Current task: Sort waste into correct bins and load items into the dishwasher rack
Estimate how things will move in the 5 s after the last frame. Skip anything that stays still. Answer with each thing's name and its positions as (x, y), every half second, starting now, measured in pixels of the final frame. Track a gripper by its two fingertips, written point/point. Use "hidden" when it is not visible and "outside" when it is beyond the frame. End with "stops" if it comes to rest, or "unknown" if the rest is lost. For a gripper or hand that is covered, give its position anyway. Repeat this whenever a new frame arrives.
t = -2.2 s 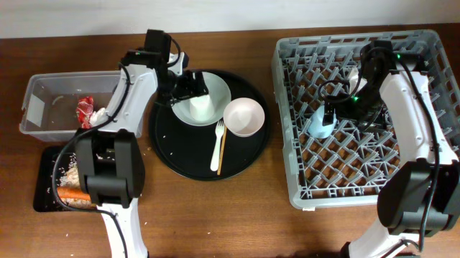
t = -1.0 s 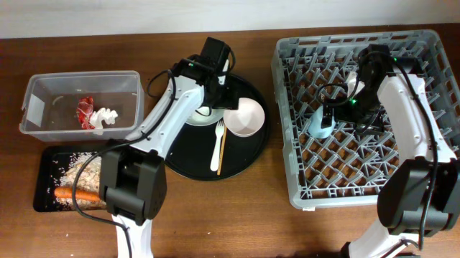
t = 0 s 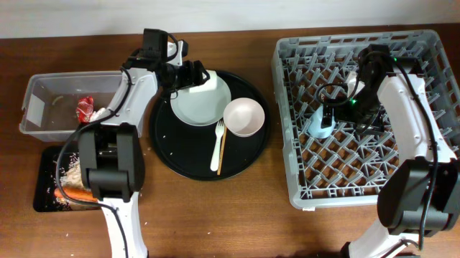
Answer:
white cup: (200, 82) (219, 77) (242, 77) (275, 99) (298, 83) (322, 84) (346, 146) (339, 157) (331, 162) stops
robot's left gripper: (187, 82)/(208, 76) (204, 79)/(204, 79) (252, 86)/(252, 86) (274, 100)/(274, 100) (272, 99)/(272, 100) (217, 104)/(235, 105) (199, 112)/(222, 113) (198, 113)/(222, 113) (196, 112)/(221, 113) (210, 111)/(238, 114) (224, 117)/(230, 117)
robot's right gripper: (323, 126)/(357, 132) (322, 125)/(356, 131) (288, 106)/(290, 104) (283, 103)/(285, 94) (276, 105)/(278, 98) (337, 84)/(354, 88) (335, 141)/(355, 146) (333, 151)/(352, 156) (332, 130)/(362, 136) (329, 150)/(366, 152) (323, 154)/(364, 157)

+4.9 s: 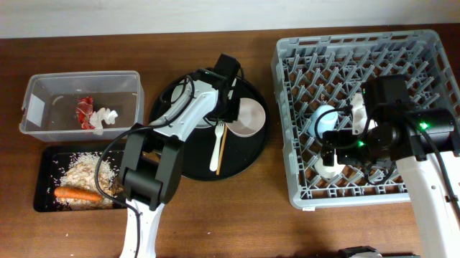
pink bowl: (244, 118) (244, 118) (244, 118) (246, 114) (250, 113) (258, 114) (264, 108) (267, 108) (282, 102) (260, 137) (257, 136)
robot's left gripper: (222, 117)/(232, 118) (225, 111)/(230, 111) (225, 112)/(229, 113) (228, 111)/(228, 111) (226, 116)/(226, 116) (244, 99)/(244, 99) (245, 99)/(245, 99) (239, 94)/(254, 98) (230, 79)/(247, 83) (219, 77)/(248, 85) (221, 127)/(242, 129)
robot's right gripper: (323, 154)/(363, 157) (323, 155)/(364, 157) (323, 155)/(364, 157) (324, 155)/(365, 157) (264, 129)/(289, 129) (271, 106)/(287, 111) (272, 104)/(280, 108) (276, 108)/(283, 110) (293, 100)/(301, 100) (341, 76)/(359, 76) (320, 118)/(346, 119)

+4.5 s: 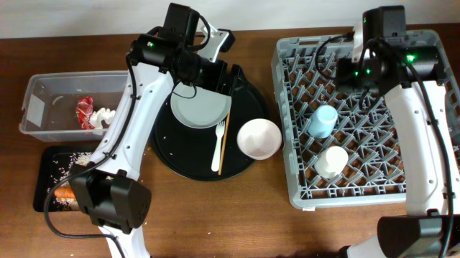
pink bowl: (259, 139) (257, 135) (256, 134) (260, 131) (267, 121) (305, 88) (353, 56) (341, 79) stops
robot's left gripper: (219, 78)/(247, 85) (225, 130)/(245, 132) (237, 141)/(252, 142) (244, 120)/(244, 120) (244, 122)/(244, 122) (202, 92)/(240, 94) (201, 92)/(239, 95) (201, 92)/(239, 94) (201, 92)/(239, 95) (130, 94)/(171, 84) (101, 98)/(142, 83)
robot's right gripper: (337, 81)/(357, 80) (320, 120)/(345, 121) (318, 129)/(343, 129) (277, 118)/(295, 116) (286, 124)/(286, 124) (351, 63)/(351, 63) (366, 40)/(366, 40) (316, 73)/(339, 51) (335, 77)/(341, 78) (240, 94)/(251, 92) (219, 98)/(234, 95)

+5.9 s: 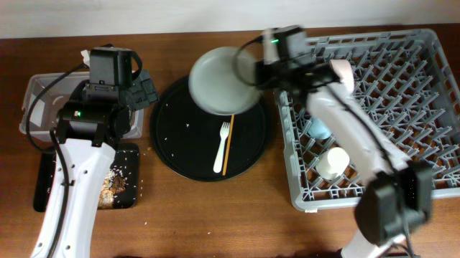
white cup: (333, 163) (333, 163) (333, 163) (332, 163) (331, 163) (327, 161) (320, 159) stops
pink bowl: (341, 79) (341, 79) (341, 79) (341, 79) (341, 78) (337, 77) (330, 75) stops
pale grey plate: (225, 81) (419, 95) (380, 102) (383, 101) (382, 100) (378, 99) (371, 97) stops
light blue cup: (323, 123) (323, 123) (323, 123) hidden (321, 123) (317, 121) (311, 119) stops
grey dishwasher rack: (371, 119) (371, 119) (371, 119) (371, 119) (370, 119) (367, 118) (362, 116) stops
robot's right gripper: (257, 70)/(257, 70) outside (378, 79)/(400, 59) (271, 111)/(292, 103) (279, 116)/(291, 114) (279, 113)/(280, 113) (257, 114)/(277, 112) (211, 128)/(230, 123) (213, 140)/(222, 140) (219, 140)/(219, 140) (206, 128)/(218, 128)

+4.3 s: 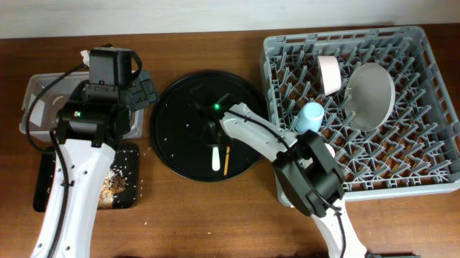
white plastic fork: (215, 145) (215, 145) (215, 145) (215, 146) (227, 143) (286, 115) (290, 114) (283, 118) stops
robot's right gripper: (219, 140)/(219, 140) (214, 136)/(222, 136) (206, 125)/(219, 125) (207, 128)/(219, 128) (212, 135)/(216, 135) (284, 90)/(284, 90) (285, 93)/(285, 93) (241, 87)/(271, 83) (224, 135)/(231, 136) (228, 133)/(233, 133) (231, 131)/(231, 131)

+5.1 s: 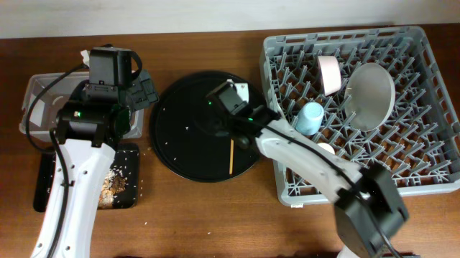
wooden chopstick: (232, 137) (232, 137) (230, 132) (293, 105) (282, 112) stops
robot's left gripper: (101, 98)/(141, 84) (101, 98)/(142, 84) (101, 98)/(141, 84) (101, 98)/(142, 84) (101, 98)/(142, 84) (101, 98)/(141, 84) (101, 98)/(142, 84) (100, 98)/(141, 83) (101, 98)/(141, 83) (100, 98)/(141, 83) (57, 156)/(106, 137)
robot's right gripper: (230, 118)/(230, 118) (226, 132)/(245, 130) (229, 127)/(230, 127) (292, 95)/(293, 95) (283, 103)/(289, 102) (275, 80)/(311, 79) (363, 90)/(419, 91) (334, 148)/(372, 148) (329, 156)/(368, 154) stops

